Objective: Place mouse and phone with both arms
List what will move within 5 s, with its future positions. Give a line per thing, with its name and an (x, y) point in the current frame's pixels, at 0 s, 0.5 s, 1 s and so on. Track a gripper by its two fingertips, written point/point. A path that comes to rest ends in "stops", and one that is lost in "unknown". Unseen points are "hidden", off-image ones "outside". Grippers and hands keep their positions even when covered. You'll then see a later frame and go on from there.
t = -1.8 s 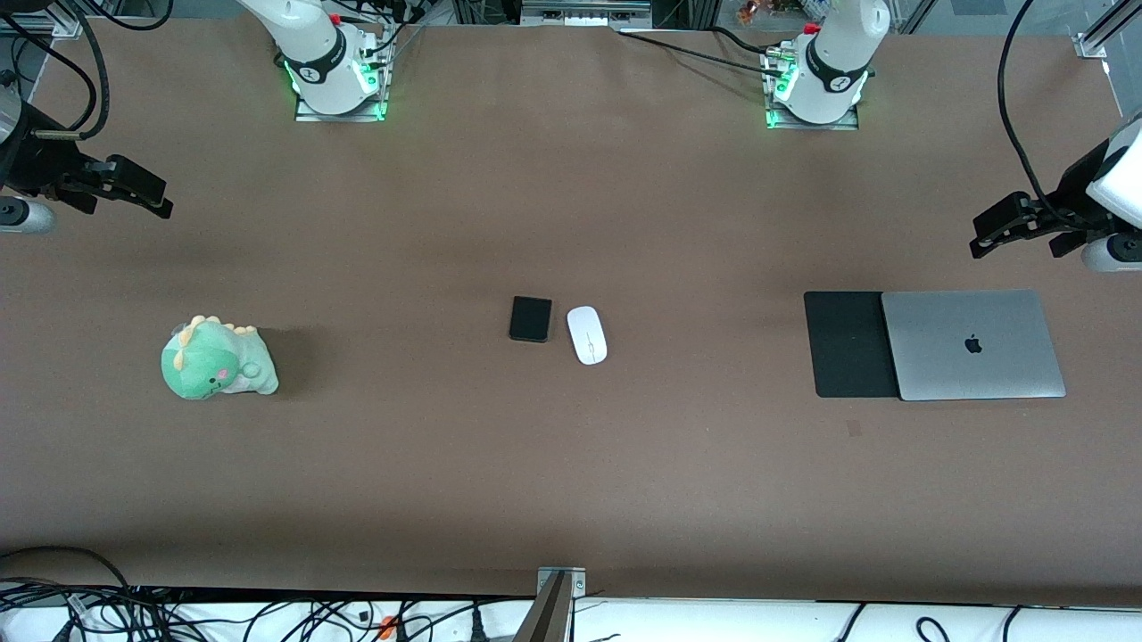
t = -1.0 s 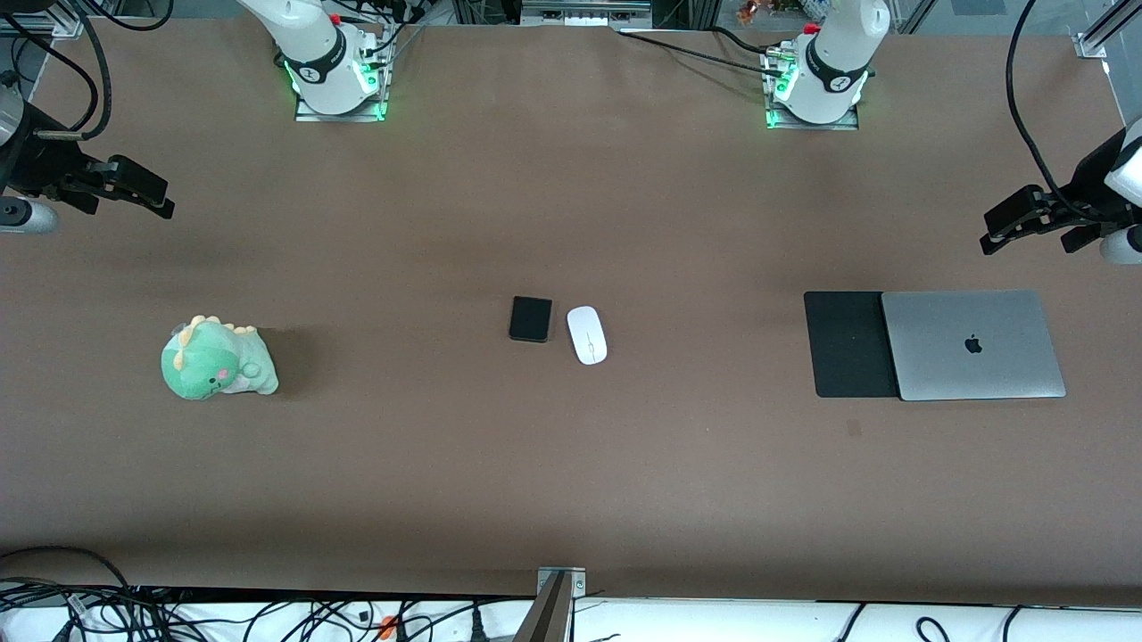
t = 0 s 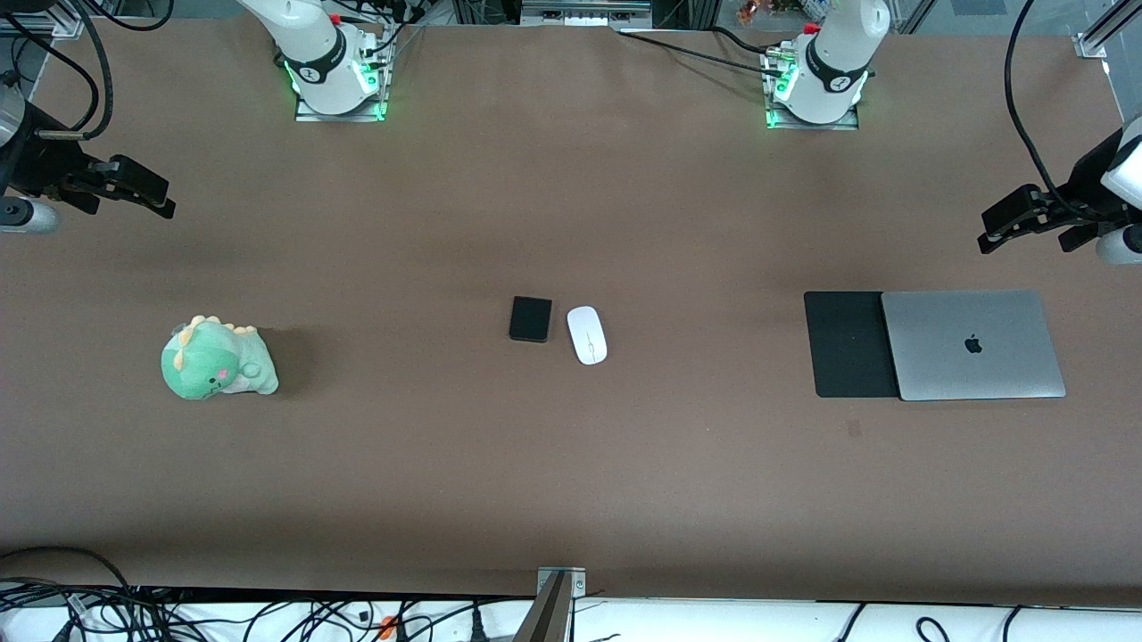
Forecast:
robot's left gripper: (984, 246)/(1059, 244) (981, 250)/(1054, 245) (979, 251)/(1052, 246) (977, 249)/(1050, 244) (973, 249)/(1044, 244) (901, 272)/(962, 265) (726, 326)/(778, 309) (600, 336)/(646, 315) (564, 338)/(607, 320) stops

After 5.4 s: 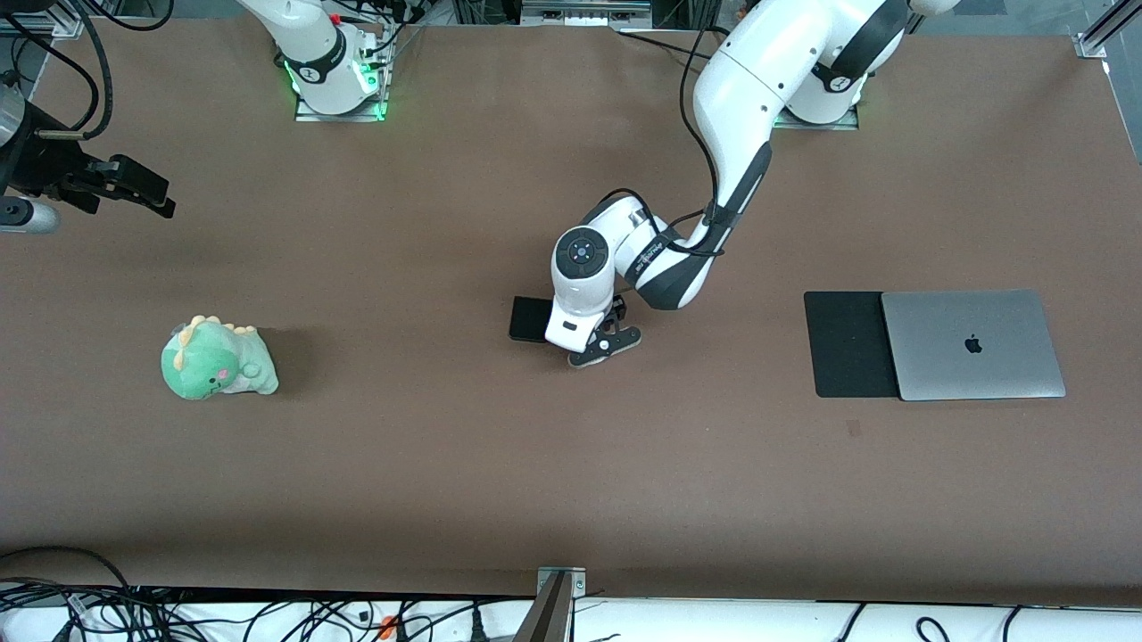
robot's left gripper: (568, 339)/(603, 325) (577, 346)/(605, 334) (624, 366)/(654, 354) (740, 363)/(773, 353) (848, 342)/(883, 339) (842, 333)/(873, 332) (833, 337)/(866, 337) (839, 346)/(886, 346) (911, 327)/(972, 324) (979, 272)/(1053, 266) (977, 274)/(1049, 269)
robot's right gripper: (103, 210)/(172, 214) (103, 210)/(172, 214) (106, 212)/(174, 216) (126, 211)/(194, 212) (211, 231)/(276, 228) (357, 283)/(415, 288) (436, 316)/(485, 330) (475, 323)/(520, 337) (501, 323)/(547, 332) stops

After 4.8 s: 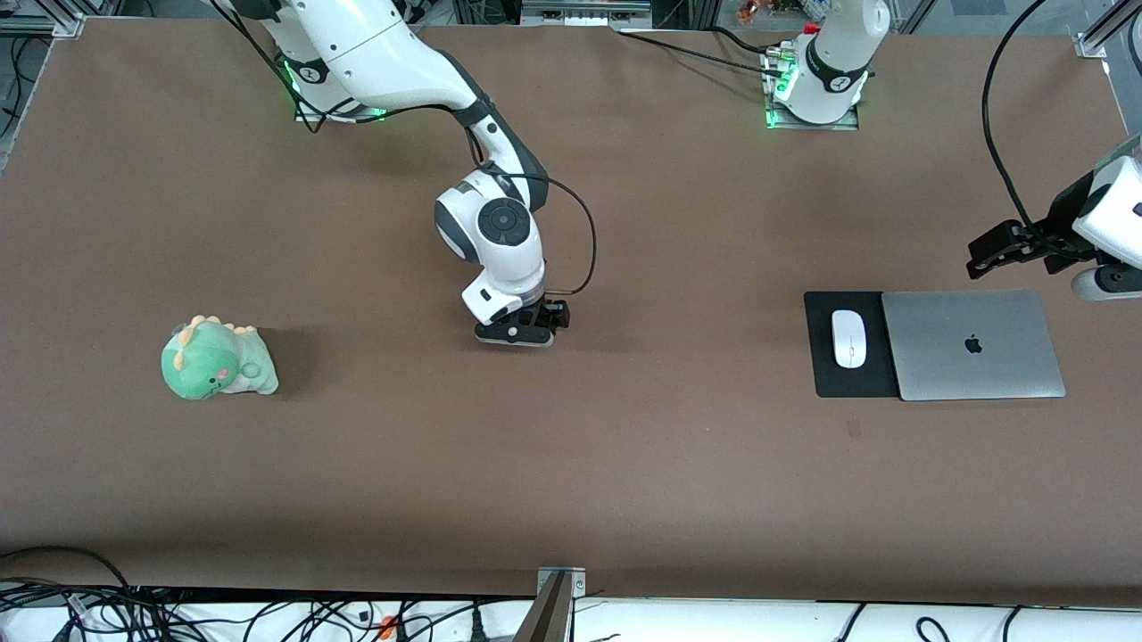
small black phone: (530, 319) (530, 319) (508, 328) (473, 342) (408, 355) (360, 348) (345, 344) stops
robot's right gripper: (507, 327)/(553, 331) (505, 326)/(550, 328) (509, 326)/(546, 328) (466, 341)/(504, 341) (383, 369)/(423, 365) (328, 363)/(367, 361) (323, 353)/(366, 352) (305, 352)/(354, 351) (254, 326)/(311, 326) (162, 247)/(226, 250) (94, 207)/(164, 212)

